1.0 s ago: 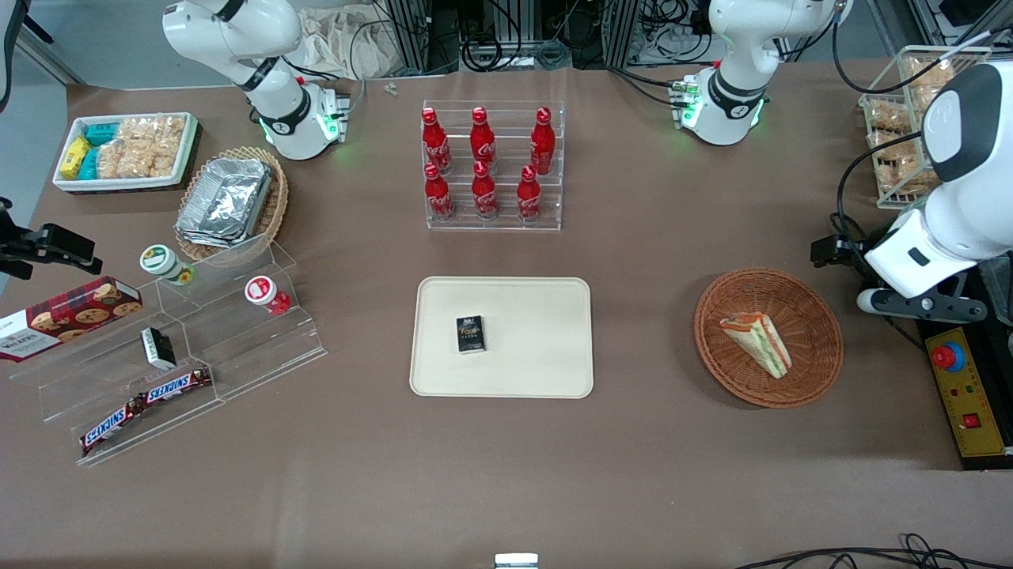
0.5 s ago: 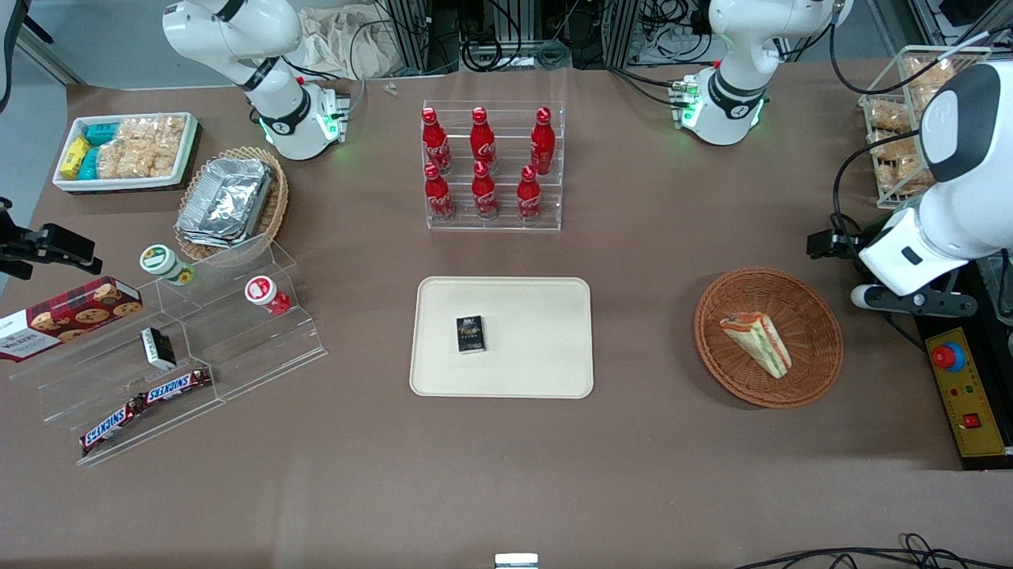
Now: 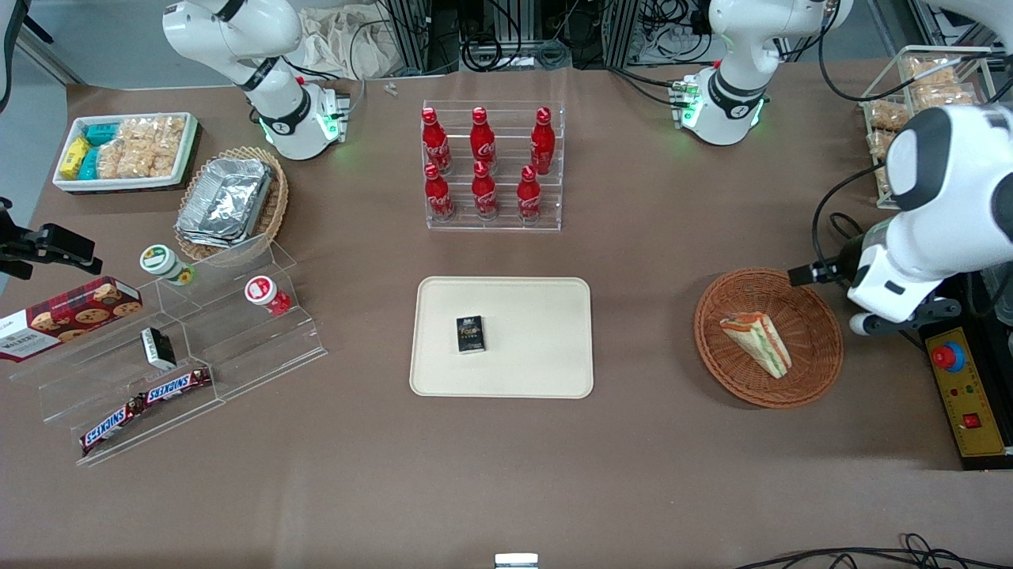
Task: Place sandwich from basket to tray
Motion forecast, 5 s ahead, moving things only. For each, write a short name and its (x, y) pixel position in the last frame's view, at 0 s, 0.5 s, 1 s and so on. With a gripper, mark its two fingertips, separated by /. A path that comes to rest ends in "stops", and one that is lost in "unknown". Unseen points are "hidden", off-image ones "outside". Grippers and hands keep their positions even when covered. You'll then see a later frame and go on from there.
wrapped triangular sandwich: (758, 341) (758, 341) (758, 341) (758, 341) (758, 341) (759, 343) (760, 337) (755, 321) hidden hidden hidden
gripper: (796, 288)/(848, 274) (775, 323)/(812, 296) (758, 336)/(792, 308) (749, 336)/(782, 309) (752, 345)/(779, 315) (763, 348)/(772, 337) (773, 344)/(779, 337) (719, 310)/(726, 307) (589, 302)/(597, 300) (568, 321)/(575, 320) (554, 326)/(584, 321)

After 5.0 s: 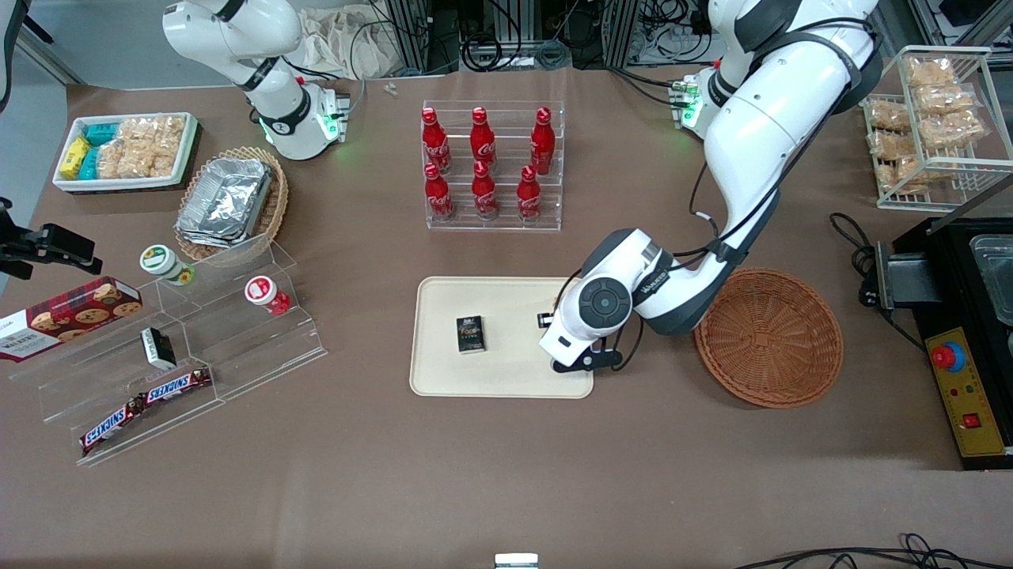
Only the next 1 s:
gripper: (555, 325)/(583, 320) (603, 330)/(650, 322) (723, 291)/(777, 288)

